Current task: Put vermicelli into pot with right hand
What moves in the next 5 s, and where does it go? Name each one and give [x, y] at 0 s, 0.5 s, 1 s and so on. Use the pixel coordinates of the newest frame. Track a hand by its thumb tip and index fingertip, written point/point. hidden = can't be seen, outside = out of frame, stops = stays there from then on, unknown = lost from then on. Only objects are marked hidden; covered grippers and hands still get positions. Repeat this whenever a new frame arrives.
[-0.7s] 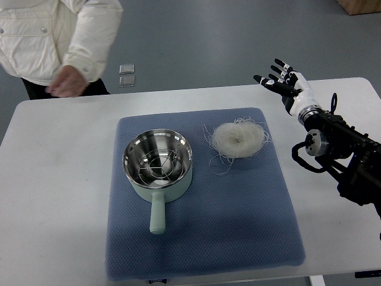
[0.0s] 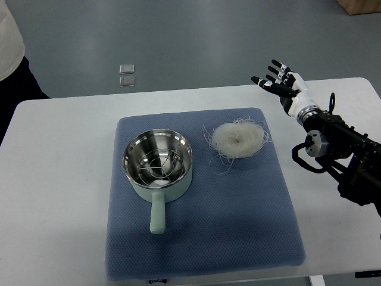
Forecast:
white vermicelli bundle: [238, 140] [238, 140] [238, 140] [238, 140] [238, 140] [238, 141] [236, 140] [223, 121] [196, 79] [155, 126] [154, 154]
right robot hand: [252, 79]/[273, 61] [251, 83]/[270, 64] [250, 94]/[261, 72] [249, 113]/[243, 90] [248, 133]/[225, 107] [248, 149]/[215, 123] [245, 153]/[219, 130] [230, 132]/[212, 109] [202, 92]/[185, 63] [166, 138]/[140, 111] [169, 148]/[135, 119]

